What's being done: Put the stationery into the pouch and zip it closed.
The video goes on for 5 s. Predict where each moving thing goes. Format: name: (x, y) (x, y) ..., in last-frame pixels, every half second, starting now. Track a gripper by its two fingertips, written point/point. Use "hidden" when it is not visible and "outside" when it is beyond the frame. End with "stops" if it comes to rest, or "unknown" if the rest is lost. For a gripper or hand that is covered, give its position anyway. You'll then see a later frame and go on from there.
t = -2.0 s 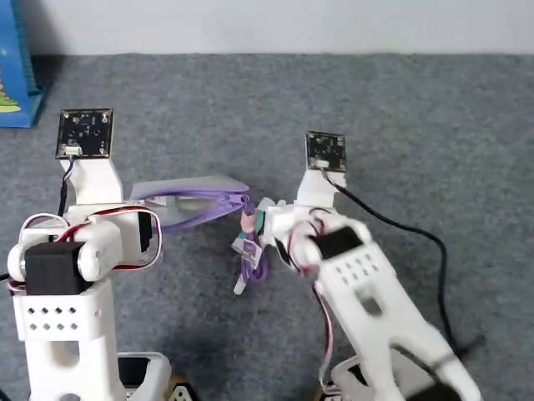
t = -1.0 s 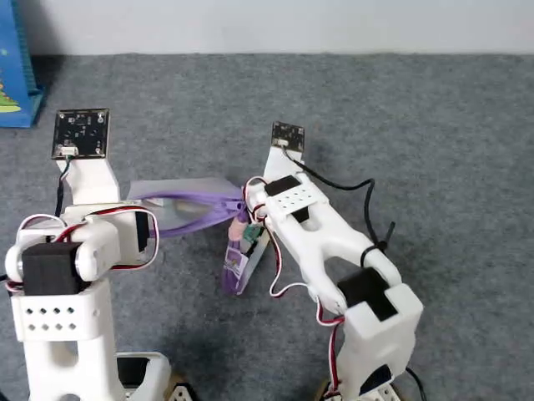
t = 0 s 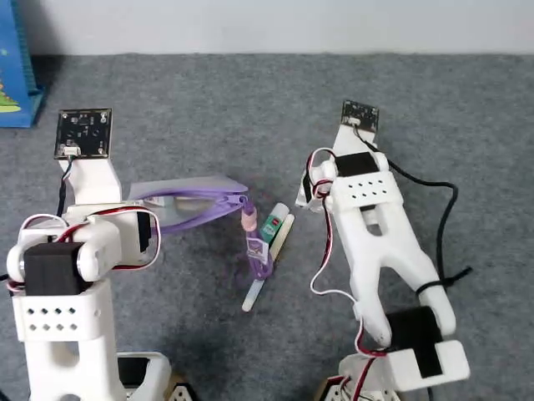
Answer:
green and white glue stick: (270, 227) (270, 227) (268, 236) (298, 235) (326, 239) (330, 241) (327, 241) (333, 200) (283, 185) (240, 174) (200, 167)
pastel cream and blue pen: (269, 262) (269, 262) (270, 265) (300, 268) (322, 276) stops
left gripper: (133, 213)/(139, 217) (133, 213)/(139, 217) (133, 213)/(139, 217) (133, 214)/(140, 218) (133, 214)/(140, 218) (133, 214)/(140, 218) (133, 214)/(140, 218) (133, 214)/(140, 218) (134, 200)/(141, 203) (134, 194)/(141, 197) (133, 195)/(140, 198)
right gripper: (309, 201)/(333, 210) (273, 209)/(299, 215) (262, 226)/(286, 232) (291, 227)/(314, 234) (318, 230)/(343, 235) (318, 226)/(344, 232) (317, 230)/(338, 233) (319, 192)/(345, 194) (271, 175)/(300, 171) (228, 165)/(257, 157) (187, 159)/(216, 148)

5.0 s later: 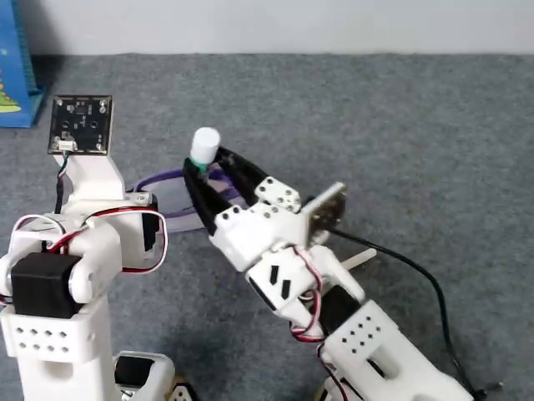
green and white glue stick: (200, 167) (197, 188) (194, 210) stops
pastel cream and blue pen: (325, 277) (325, 277) (325, 277) (325, 277) (325, 277) (325, 277) (326, 277) (331, 275) (325, 260) (290, 219) (253, 178)
right gripper: (187, 159)/(216, 148) (222, 173)/(253, 160) (258, 188)/(290, 173) (302, 226)/(334, 219) (327, 256)/(358, 259) (329, 267)/(356, 279) (337, 259)/(361, 274) (345, 249)/(363, 262) (332, 226)/(347, 231) (295, 175)/(313, 178) (257, 134)/(279, 137)

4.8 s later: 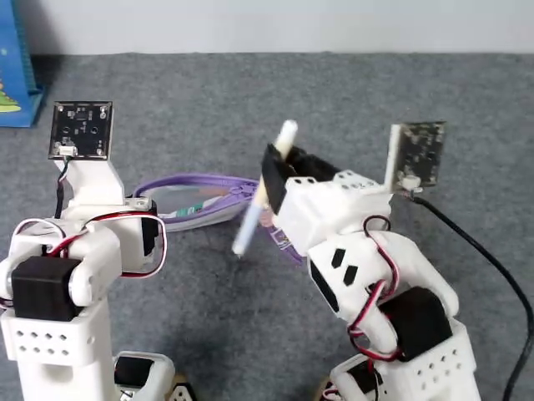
translucent pouch with purple zipper: (194, 202) (194, 202) (194, 202) (194, 202) (194, 202) (194, 202) (194, 202) (194, 202) (194, 202) (194, 202) (205, 200)
pastel cream and blue pen: (264, 188) (235, 162) (211, 171) (200, 209) (200, 209) (200, 209) (200, 209) (200, 209) (200, 209) (200, 209) (208, 206)
left gripper: (133, 200)/(140, 203) (133, 200)/(140, 203) (133, 200)/(140, 203) (133, 200)/(140, 203) (133, 200)/(140, 203) (133, 200)/(140, 203) (133, 200)/(140, 203) (133, 200)/(140, 203) (133, 200)/(140, 203) (133, 200)/(141, 203) (145, 198)/(153, 201)
right gripper: (270, 144)/(291, 148) (239, 119)/(261, 122) (219, 129)/(255, 123) (233, 186)/(279, 170) (256, 216)/(293, 207) (264, 199)/(288, 195) (258, 205)/(283, 201) (253, 212)/(278, 207) (259, 220)/(281, 213) (270, 223)/(289, 214) (295, 179)/(314, 170)

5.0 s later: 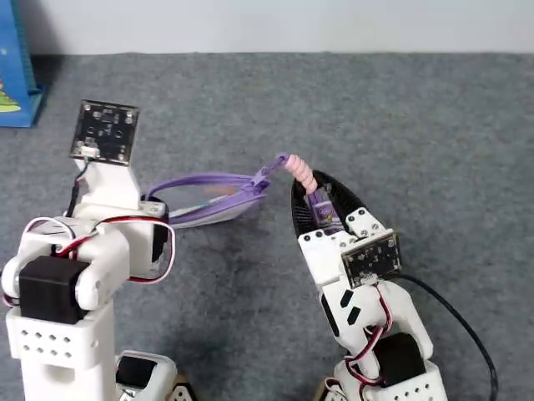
translucent pouch with purple zipper: (205, 200) (240, 206) (235, 212) (230, 218) (237, 214) (243, 208) (240, 207) (221, 209) (219, 208) (219, 207) (209, 197)
green and white glue stick: (199, 210) hidden hidden (248, 236) hidden hidden hidden hidden hidden hidden (213, 230)
left gripper: (145, 198)/(153, 201) (157, 159)/(210, 170) (132, 184)/(185, 192) (107, 209)/(160, 214) (161, 173)/(191, 178) (181, 168)/(217, 178) (197, 237)/(252, 275) (189, 235)/(244, 268) (179, 218)/(239, 241) (185, 217)/(238, 237) (175, 215)/(203, 220)
right gripper: (295, 179)/(314, 170) (295, 195)/(314, 180) (289, 198)/(307, 184) (282, 202)/(301, 187) (267, 218)/(284, 204) (268, 216)/(286, 201) (271, 211)/(289, 197) (234, 199)/(252, 184) (230, 194)/(248, 179) stops

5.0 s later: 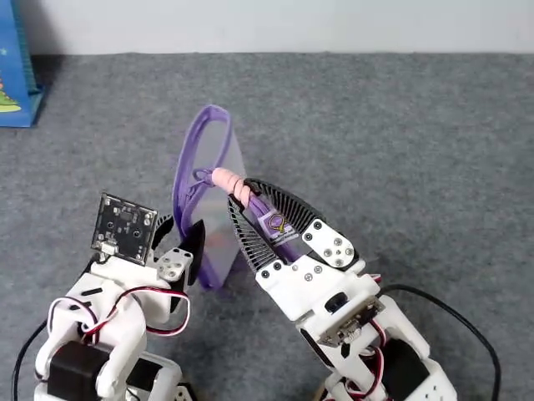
translucent pouch with purple zipper: (209, 197) (219, 199) (221, 194) (220, 195) (217, 201) (212, 207) (229, 190) (249, 161) (255, 169) (268, 200) (304, 254)
green and white glue stick: (213, 230) (220, 230) (217, 229) (214, 234) (209, 239) (202, 243) (217, 213) (235, 170) (245, 181) (259, 211) (296, 269)
pastel cream and blue pen: hidden hidden hidden hidden hidden hidden hidden (263, 189) (263, 193) (272, 218) hidden
orange and gray marker: hidden hidden hidden hidden hidden (194, 244) (207, 216) (220, 176) (235, 187) (254, 217) (289, 278)
left gripper: (175, 215)/(203, 220) (172, 205)/(217, 218) (175, 200)/(210, 207) (186, 205)/(204, 207) (186, 213)/(198, 215) (177, 219)/(188, 220) (172, 221)/(181, 223) (168, 221)/(174, 223) (151, 218)/(190, 223) (141, 215)/(203, 225) (158, 227)/(218, 246)
right gripper: (229, 194)/(247, 178) (243, 208)/(259, 193) (245, 211)/(262, 195) (252, 205)/(270, 190) (264, 176)/(281, 163) (274, 134)/(291, 124) (299, 108)/(315, 102) (318, 91)/(333, 87) (291, 83)/(307, 77) (281, 116)/(297, 108) (308, 160)/(320, 154)

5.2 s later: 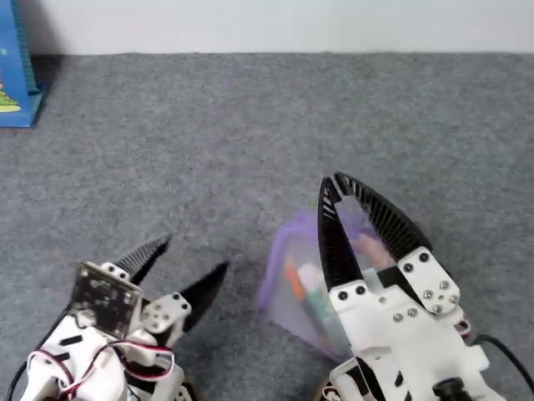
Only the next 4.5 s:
translucent pouch with purple zipper: (327, 282) (344, 252) (344, 252) (344, 252) (344, 252) (340, 253) (320, 257) (309, 259) stops
green and white glue stick: (320, 299) (365, 246) (365, 246) (365, 246) (365, 246) (360, 247) (339, 248) (327, 248) stops
pastel cream and blue pen: hidden (376, 251) (376, 251) (376, 251) (376, 251) (372, 250) (351, 250) (340, 249) stops
orange and gray marker: (312, 308) (337, 268) (337, 268) (337, 268) (337, 268) (334, 269) (318, 274) (309, 277) stops
yellow ballpoint pen: hidden (325, 265) (325, 265) (325, 265) (325, 265) (321, 266) (305, 273) (295, 277) stops
pale green eraser: hidden hidden (346, 298) (346, 298) (346, 298) (344, 299) (332, 303) (325, 305) stops
left gripper: (171, 235)/(229, 261) (179, 245)/(235, 280) (179, 255)/(234, 290) (173, 257)/(229, 289) (163, 255)/(221, 282) (155, 253)/(214, 277) stops
right gripper: (326, 176)/(336, 172) (338, 195)/(348, 190) (370, 201)/(379, 199) (390, 213)/(400, 213) (403, 216)/(413, 217) (408, 218)/(418, 220) (385, 216)/(395, 216) (372, 207)/(381, 208) (374, 190)/(382, 195) (372, 181)/(379, 188)

